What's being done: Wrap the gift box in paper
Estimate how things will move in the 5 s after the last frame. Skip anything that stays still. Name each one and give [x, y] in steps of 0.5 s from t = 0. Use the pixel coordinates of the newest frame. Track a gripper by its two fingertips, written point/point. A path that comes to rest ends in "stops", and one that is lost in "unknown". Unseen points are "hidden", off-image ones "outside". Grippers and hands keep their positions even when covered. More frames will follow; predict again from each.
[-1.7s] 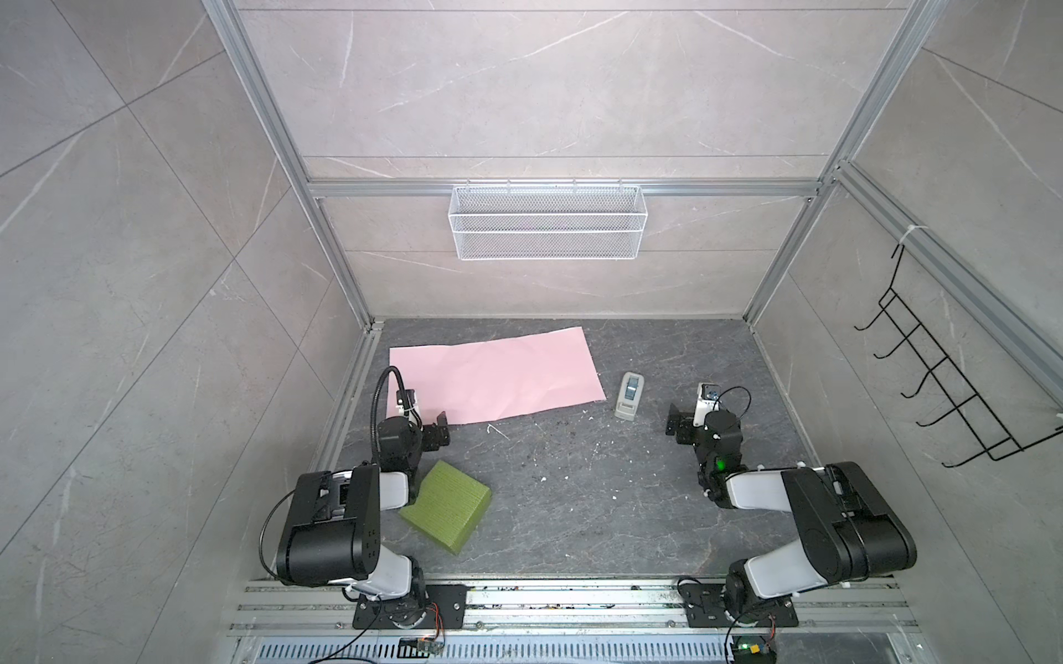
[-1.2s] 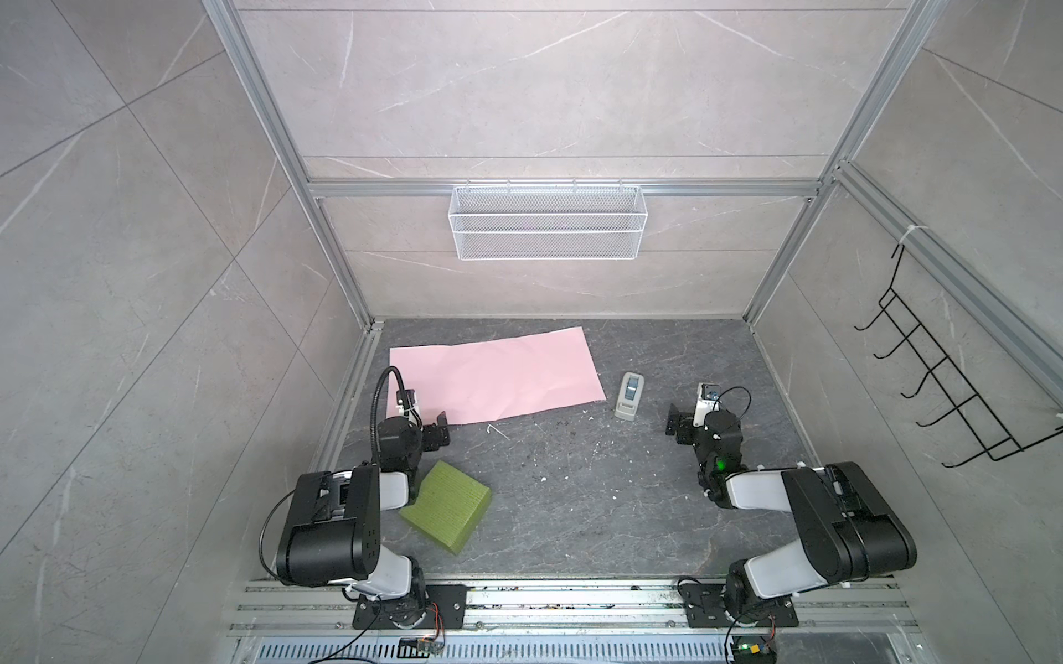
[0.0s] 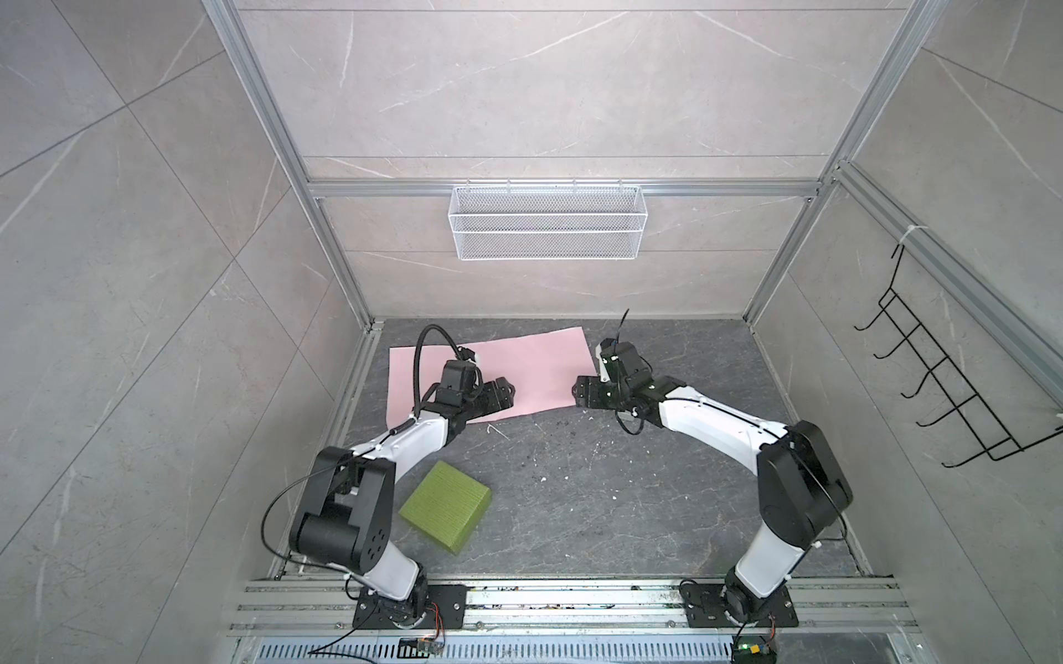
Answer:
pink wrapping paper: [495, 377] [495, 377] [495, 377] [495, 377] [488, 377] [484, 379] [494, 389] [525, 407] [564, 427] [602, 447] [618, 464]
left gripper: [512, 402]/[507, 382] [521, 396]/[516, 378] [528, 393]/[523, 377] [528, 393]/[525, 380] [528, 393]/[527, 385] [529, 393]/[528, 386] [530, 391]/[528, 385] [538, 404]/[537, 398] [553, 428]/[551, 422] [567, 452]/[566, 445] [573, 479]/[571, 472]
right gripper: [575, 400]/[578, 380] [571, 405]/[577, 385] [568, 408]/[576, 388] [566, 398]/[578, 378] [561, 385]/[575, 365] [572, 379]/[579, 365] [587, 382]/[591, 372] [618, 401]/[621, 393] [657, 428]/[660, 419] [695, 454]/[699, 446] [670, 451]/[674, 434]

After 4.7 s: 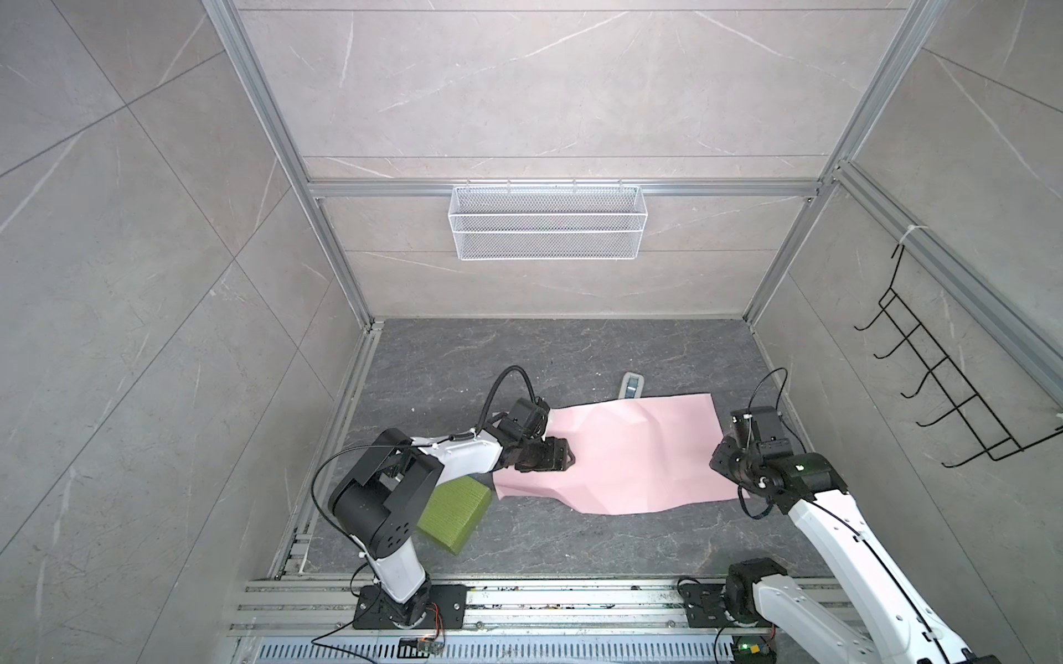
pink wrapping paper: [618, 455] [617, 468] [612, 473] [614, 475] [613, 479] [612, 483] [611, 485] [613, 484] [621, 481] [632, 476] [634, 475]
green gift box: [445, 505] [445, 505] [445, 505] [445, 505] [445, 505] [445, 505] [445, 505] [448, 503] [456, 489] [466, 458] [469, 451]
left gripper: [573, 461]/[571, 455] [570, 482]/[569, 472] [559, 469]/[558, 448] [551, 469]/[551, 447] [526, 473]/[522, 452] [502, 477]/[494, 456] [463, 492]/[451, 469] [449, 505]/[439, 478] [456, 480]/[443, 458] [455, 447]/[442, 428] [456, 445]/[445, 430]
right gripper: [711, 465]/[714, 456] [651, 448]/[656, 428] [631, 459]/[639, 439] [630, 473]/[642, 454] [610, 466]/[620, 447] [589, 458]/[598, 440] [569, 455]/[578, 439] [562, 455]/[573, 440] [543, 452]/[555, 436] [497, 445]/[509, 427] [471, 437]/[483, 419]

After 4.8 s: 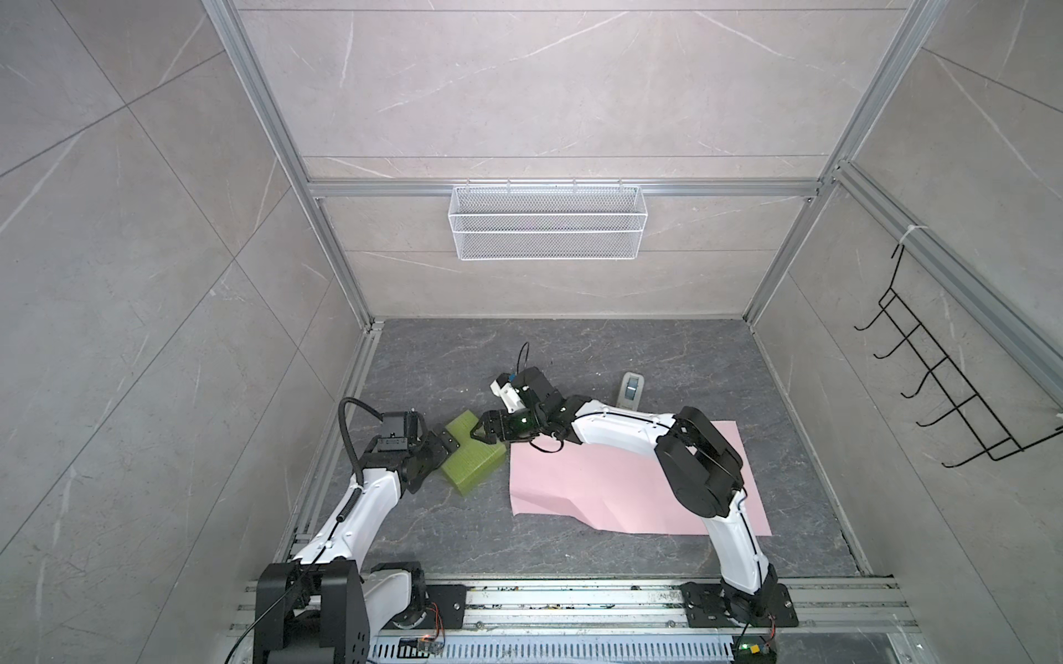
pink wrapping paper: [635, 475] [633, 476] [633, 476] [633, 476] [633, 476] [633, 476] [633, 476] [633, 476] [614, 478] [590, 480] [575, 481]
green gift box: [470, 452] [467, 450] [478, 443] [555, 457] [602, 463] [629, 463] [635, 463] [635, 463] [615, 464] [591, 466] [575, 466]
left gripper: [458, 447]/[445, 430] [453, 443]/[445, 430] [467, 437]/[458, 422] [553, 441]/[545, 425] [602, 447]/[594, 429] [625, 452]/[617, 434] [586, 437]/[576, 419] [569, 444]/[559, 428] [550, 447]/[540, 433] [527, 448]/[518, 435] [531, 452]/[520, 435]
right gripper: [472, 435]/[483, 417] [470, 440]/[482, 422] [485, 433]/[497, 415] [566, 456]/[576, 438] [612, 461]/[622, 442] [635, 454]/[645, 435] [667, 436]/[679, 415] [680, 445]/[691, 425] [664, 450]/[675, 430] [643, 453]/[654, 433] [633, 452]/[643, 432]

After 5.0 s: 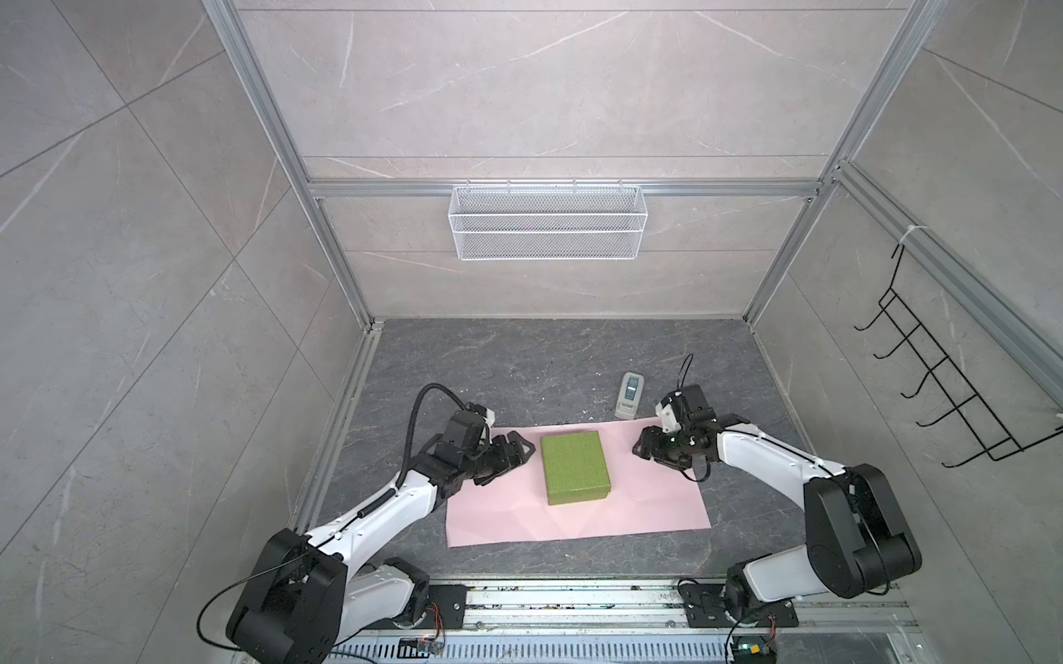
left gripper: [531, 452]/[520, 435] [555, 454]/[543, 434] [523, 449]/[510, 432] [515, 455]/[500, 439] [515, 457]/[499, 441] [519, 463]/[504, 445] [560, 476]/[548, 457] [601, 489]/[591, 469] [603, 494]/[595, 473] [595, 495]/[588, 473] [586, 488]/[581, 466]
right gripper: [633, 452]/[643, 432] [630, 458]/[641, 437] [601, 463]/[616, 444] [584, 474]/[599, 456] [577, 472]/[592, 455] [578, 472]/[593, 455] [605, 476]/[619, 460] [631, 481]/[644, 464] [637, 481]/[650, 465] stops

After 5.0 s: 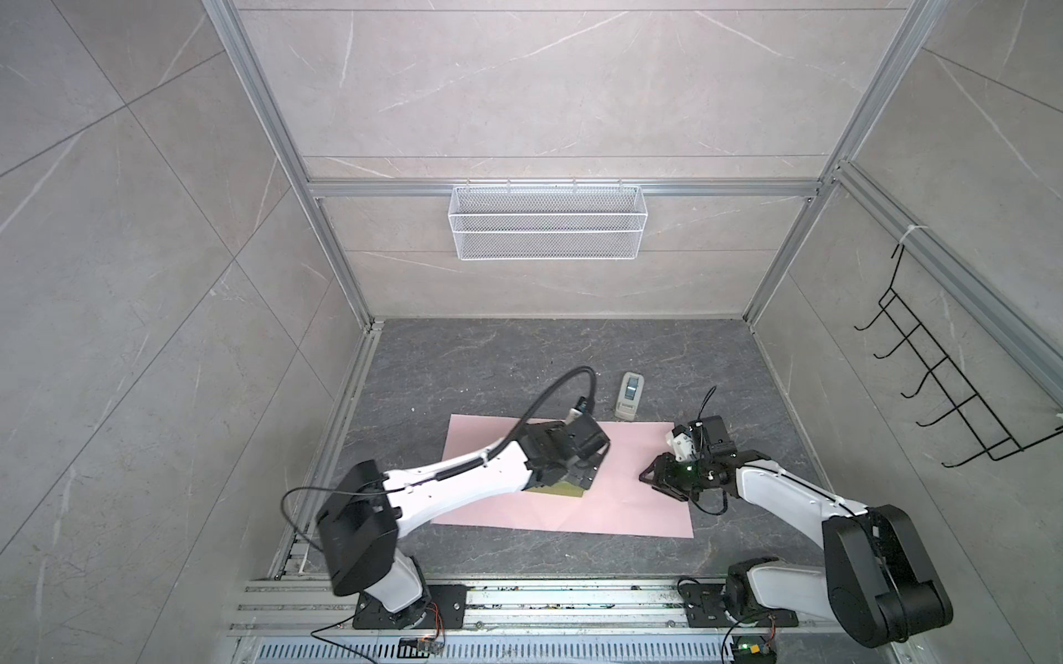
left gripper: [586, 488]/[581, 466] [545, 466]/[541, 440] [558, 461]/[549, 438] [558, 460]/[548, 438] [562, 458]/[551, 435] [563, 458]/[551, 435] [566, 458]/[553, 435] [565, 458]/[553, 435] stops
right gripper: [640, 478]/[653, 461] [640, 480]/[653, 463] [641, 480]/[654, 463] [641, 480]/[654, 463] [641, 480]/[654, 463] [642, 481]/[656, 464] [643, 482]/[656, 465] [643, 483]/[656, 465] [647, 474]/[659, 454] [664, 482]/[674, 457] [656, 497]/[666, 471]

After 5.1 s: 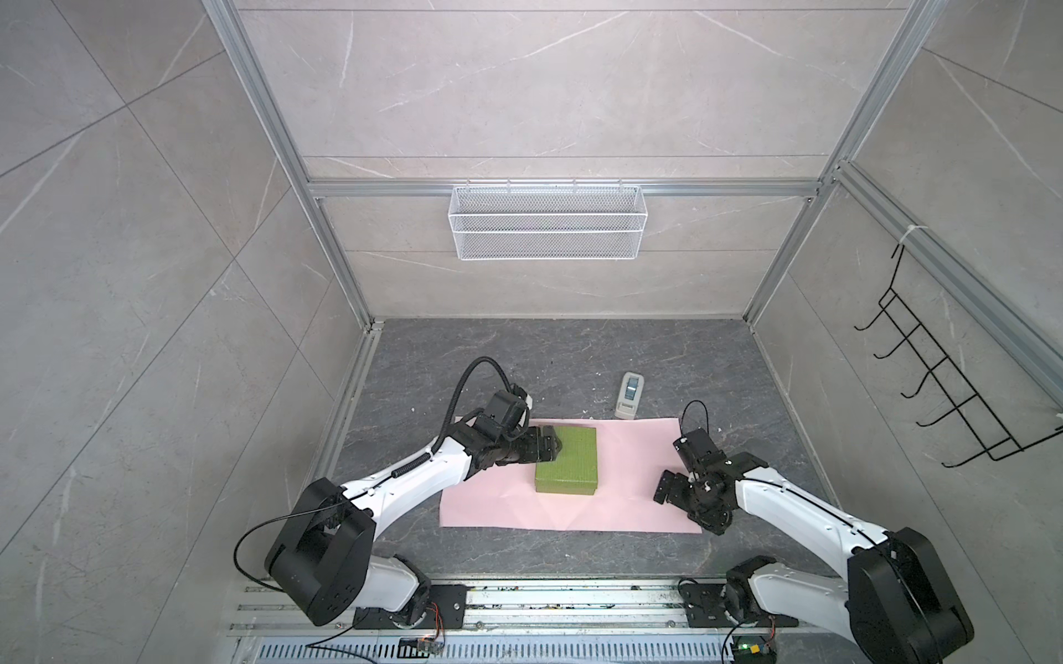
pink wrapping paper: [570, 473] [568, 473] [564, 471] [562, 471] [561, 471] [561, 471] [563, 471] [565, 471] [558, 470] [549, 468] [541, 466]
left gripper: [558, 455]/[553, 430] [558, 455]/[553, 430] [558, 455]/[553, 430] [555, 455]/[550, 430] [555, 455]/[550, 428] [555, 453]/[550, 428] [555, 453]/[550, 428] [555, 453]/[550, 428] [568, 436]/[558, 414] [587, 426]/[574, 407] [601, 422]/[586, 403]
right gripper: [654, 500]/[664, 473] [645, 491]/[657, 467] [637, 477]/[650, 461] [625, 461]/[640, 449] [626, 451]/[641, 439] [628, 445]/[643, 434] [639, 454]/[654, 441] [657, 470]/[664, 463] [638, 466]/[645, 460] [613, 470]/[619, 463] [591, 476]/[598, 470]

